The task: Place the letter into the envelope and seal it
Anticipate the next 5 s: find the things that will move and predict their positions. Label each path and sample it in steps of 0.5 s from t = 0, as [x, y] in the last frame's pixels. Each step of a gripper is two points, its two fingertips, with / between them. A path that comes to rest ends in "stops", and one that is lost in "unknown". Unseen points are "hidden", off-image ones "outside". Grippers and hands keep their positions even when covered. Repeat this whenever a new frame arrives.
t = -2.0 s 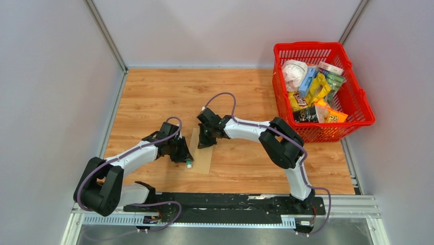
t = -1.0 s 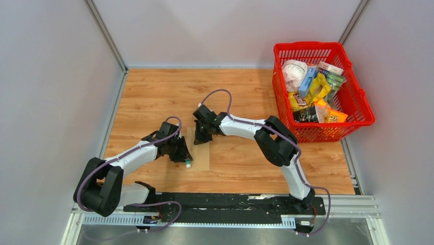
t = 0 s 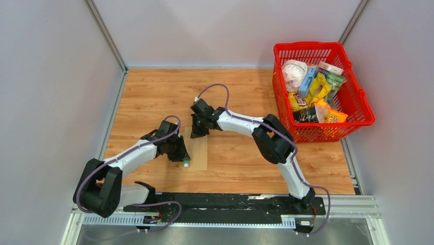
green and white glue stick: [185, 160] [188, 148] [199, 141] [206, 137] [210, 123] [210, 116] [206, 109] [200, 102] [206, 106] [210, 105] [207, 102]
robot's left gripper: [186, 159]/[189, 158] [188, 143]/[191, 142] [204, 140]/[206, 139] [211, 140]/[212, 140] [215, 123]/[216, 123] [217, 117]/[217, 117] [214, 111]/[215, 111] [209, 105]/[211, 104] [211, 106]/[213, 105] [216, 107]/[217, 107] [214, 103]/[215, 102]
robot's right gripper: [192, 136]/[192, 136] [197, 125]/[197, 125] [230, 125]/[239, 126] [230, 129]/[239, 130] [214, 136]/[221, 131] [206, 125]/[211, 123] [205, 119]/[208, 118] [205, 111]/[209, 110] [218, 104]/[232, 98] [206, 120]/[211, 117] [203, 115]/[206, 114]

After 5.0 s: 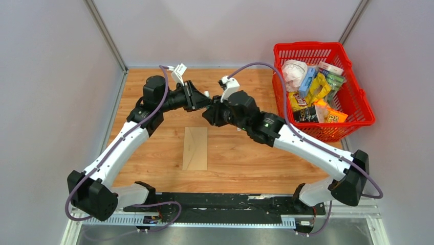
robot's left gripper: [214, 103]/[215, 102] [213, 100]/[215, 100] [218, 103]/[220, 103] [221, 105]/[222, 105] [218, 101]/[220, 100] [215, 99]/[217, 98] [219, 102]/[221, 102] [222, 103]/[223, 104] [219, 97]/[220, 98] [216, 101]/[218, 100] [216, 100]/[218, 100]
robot's right gripper: [203, 115]/[206, 114] [202, 112]/[215, 106] [220, 109]/[234, 103] [209, 119]/[214, 114] [208, 113]/[211, 113] [208, 111]/[216, 107] [220, 113]/[236, 103] [209, 119]/[215, 115] [208, 114]/[208, 114] [208, 117]/[214, 114] [218, 115]/[228, 111]

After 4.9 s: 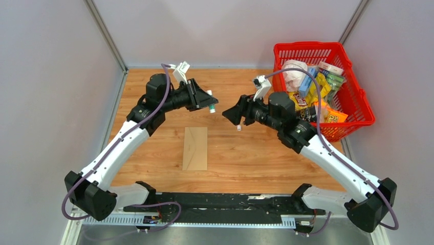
green and white glue stick: [211, 102] [212, 99] [212, 97] [211, 96] [211, 101] [210, 102] [209, 99] [209, 97] [208, 98] [209, 106] [209, 118]
robot's left gripper: [216, 101]/[218, 100] [219, 98]/[220, 98] [218, 96]/[220, 96] [216, 96]/[218, 96] [216, 98]/[217, 97] [220, 109]/[220, 110] [221, 106]/[221, 107] [218, 98]/[219, 98] [213, 96]/[215, 96] [213, 105]/[215, 104] [215, 119]/[216, 121]
robot's right gripper: [222, 114]/[233, 110] [208, 113]/[215, 110] [207, 107]/[210, 106] [211, 104]/[215, 102] [206, 110]/[226, 97] [218, 121]/[228, 111] [205, 117]/[210, 113] [204, 110]/[207, 110] [209, 105]/[213, 103] [220, 107]/[239, 98] [231, 110]/[245, 110]

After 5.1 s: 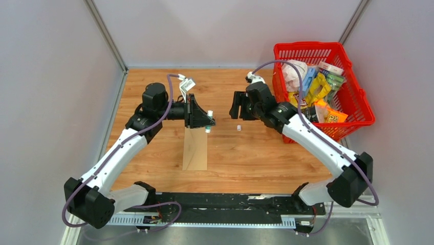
green and white glue stick: [209, 122] [205, 130] [204, 132] [205, 131] [205, 131] [207, 130] [209, 125] stops
small white cap: [239, 128] [239, 128] [239, 128] [239, 128] [239, 128] hidden hidden [213, 100] [210, 102] [209, 105] [209, 108]
robot's left gripper: [215, 121]/[215, 123] [210, 130]/[211, 132] [209, 132]/[210, 134] [210, 132]/[211, 133] [211, 131]/[212, 133] [213, 130]/[214, 131] [216, 123]/[217, 124] stops
robot's right gripper: [230, 113]/[244, 113] [232, 123]/[244, 123] [233, 126]/[243, 125] [235, 128]/[244, 127] [238, 128]/[241, 127] [234, 98]/[236, 98] [217, 96]/[220, 97] [212, 97]/[214, 97] [208, 99]/[211, 100] [208, 101]/[211, 102] [207, 105]/[210, 106]

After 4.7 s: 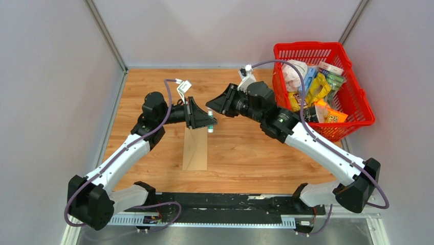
robot's right gripper: [207, 104]/[210, 104] [208, 106]/[210, 107] [208, 107]/[210, 107] [208, 107]/[210, 107] [208, 107]/[211, 107] [207, 107]/[210, 107] [205, 106]/[209, 105] [197, 108]/[210, 104] [206, 102]/[215, 100] stops

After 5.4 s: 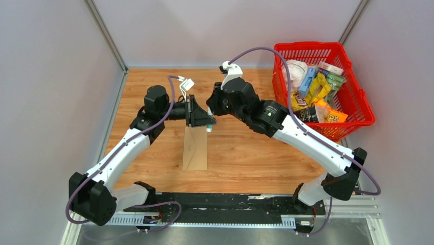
green and white glue stick: [209, 120] [209, 119] [207, 106] [206, 97] [206, 97] [206, 96] [207, 96] [209, 96] [210, 99] [214, 113] [216, 121]
small white cap: [209, 110] [208, 108] [207, 95] [204, 86] [204, 86] [204, 85] [205, 85] [207, 85] [209, 88] [216, 102] [219, 111]
robot's left gripper: [215, 119]/[216, 120] [215, 118]/[216, 119] [211, 101]/[213, 102] [211, 96]/[213, 96] [211, 95]/[213, 96] [211, 95]/[213, 96] [212, 97]/[214, 98] [212, 98]/[214, 98] [214, 101]/[215, 101] [218, 118]/[219, 119] [219, 125]/[220, 126]
robot's right gripper: [207, 103]/[208, 103] [207, 101]/[216, 100] [225, 115]/[237, 113] [207, 115]/[218, 112] [204, 110]/[213, 108] [205, 106]/[207, 105] [206, 105]/[209, 104] [206, 104]/[209, 103] [208, 110]/[221, 107] [234, 77]/[240, 77] [218, 97]/[221, 96]

